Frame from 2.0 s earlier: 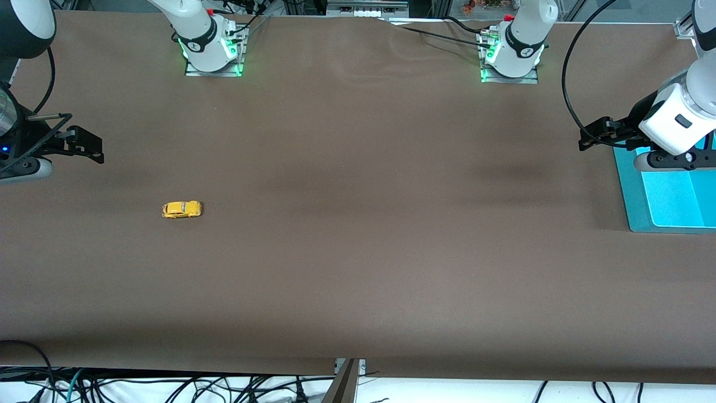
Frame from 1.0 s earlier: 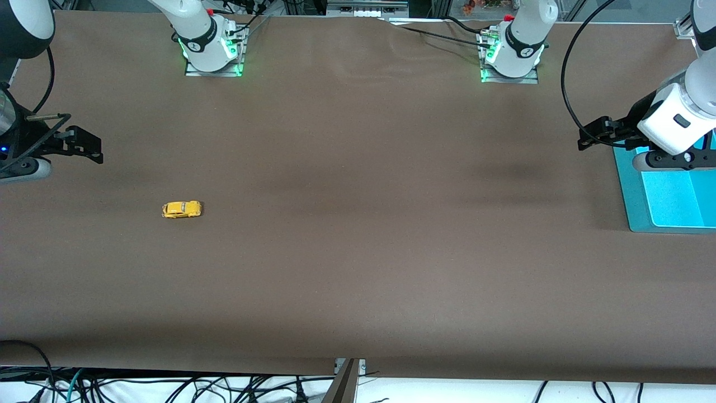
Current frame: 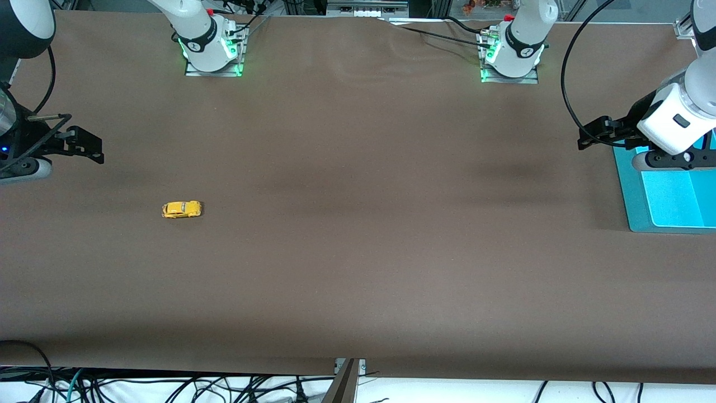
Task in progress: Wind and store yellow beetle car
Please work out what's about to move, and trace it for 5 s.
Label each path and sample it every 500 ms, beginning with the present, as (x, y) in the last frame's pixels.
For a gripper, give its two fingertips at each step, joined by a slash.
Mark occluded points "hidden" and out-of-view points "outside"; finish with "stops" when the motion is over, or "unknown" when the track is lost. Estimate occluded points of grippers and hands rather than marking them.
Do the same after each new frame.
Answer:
robot's right gripper: (52, 167)/(99, 161) (53, 167)/(100, 161) (58, 168)/(105, 161) (87, 173)/(132, 163) (90, 177)/(131, 159) (103, 192)/(131, 162) (137, 206)/(150, 174) (152, 209)/(159, 180) (161, 214)/(167, 186) (171, 220)/(175, 194) (175, 219)/(178, 198)

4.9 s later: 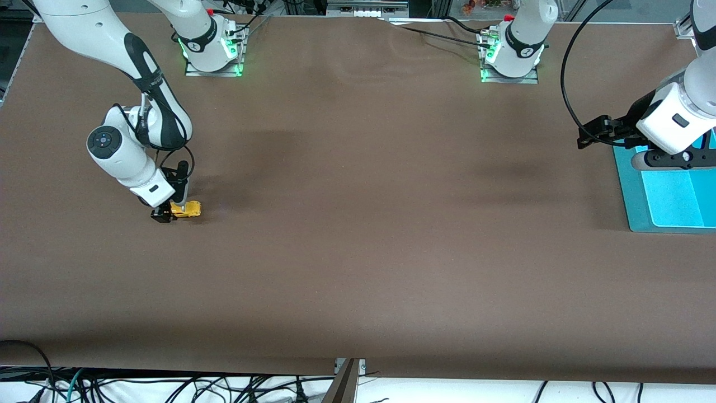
yellow beetle toy car: (182, 209) (182, 209) (189, 208) (190, 207) (155, 208) (142, 208) (211, 206) (352, 201) (460, 196) (551, 192) (603, 189)
robot's left gripper: (581, 144)/(624, 143) (581, 144)/(624, 143) (581, 144)/(624, 143) (581, 144)/(624, 143) (581, 144)/(624, 143) (581, 144)/(624, 143) (581, 144)/(624, 143) (582, 144)/(625, 144) (580, 148)/(622, 152) (589, 149)/(626, 166) (597, 160)/(620, 188)
robot's right gripper: (174, 219)/(177, 197) (177, 215)/(179, 203) (186, 215)/(188, 203) (185, 213)/(187, 201) (147, 214)/(149, 202) (134, 215)/(137, 202) (130, 225)/(135, 198) (128, 228)/(135, 201) (125, 229)/(139, 201) (118, 223)/(142, 195) (124, 202)/(159, 187)

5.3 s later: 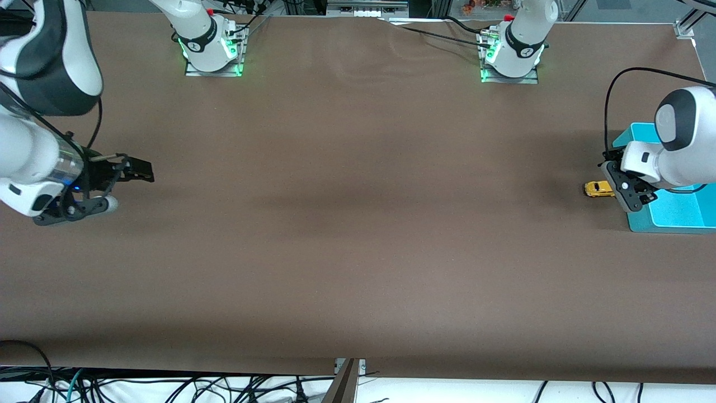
yellow beetle toy car: (603, 189) (603, 189) (603, 189) (606, 188) (615, 183) (624, 178) (666, 166) (665, 177) stops
robot's left gripper: (603, 165)/(619, 194) (604, 169)/(616, 197) (602, 172)/(609, 199) (600, 180)/(605, 199) (597, 190)/(600, 203) (626, 169)/(628, 186) (684, 149)/(686, 165) (665, 171)/(666, 185) (675, 167)/(676, 193) outside (682, 156)/(701, 190)
robot's right gripper: (111, 188)/(150, 179) (77, 181)/(119, 175) (42, 161)/(91, 156) (43, 152)/(90, 149) (48, 151)/(94, 148) stops

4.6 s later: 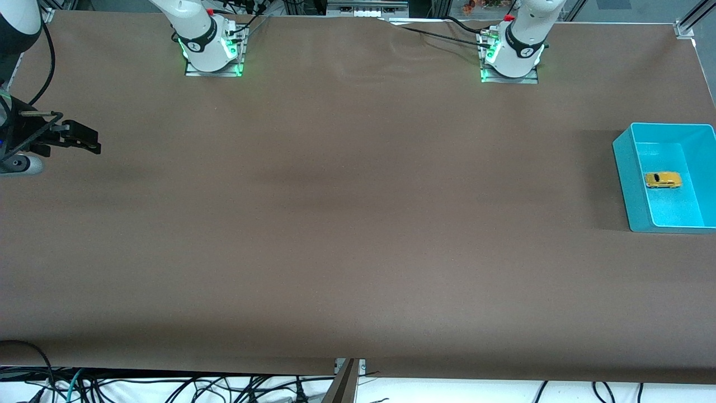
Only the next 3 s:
robot's left gripper: outside (659, 164)/(681, 196) (584, 175)/(614, 201) (573, 164)/(615, 178) (585, 149)/(628, 150) (583, 142)/(626, 142) (593, 144)/(636, 143)

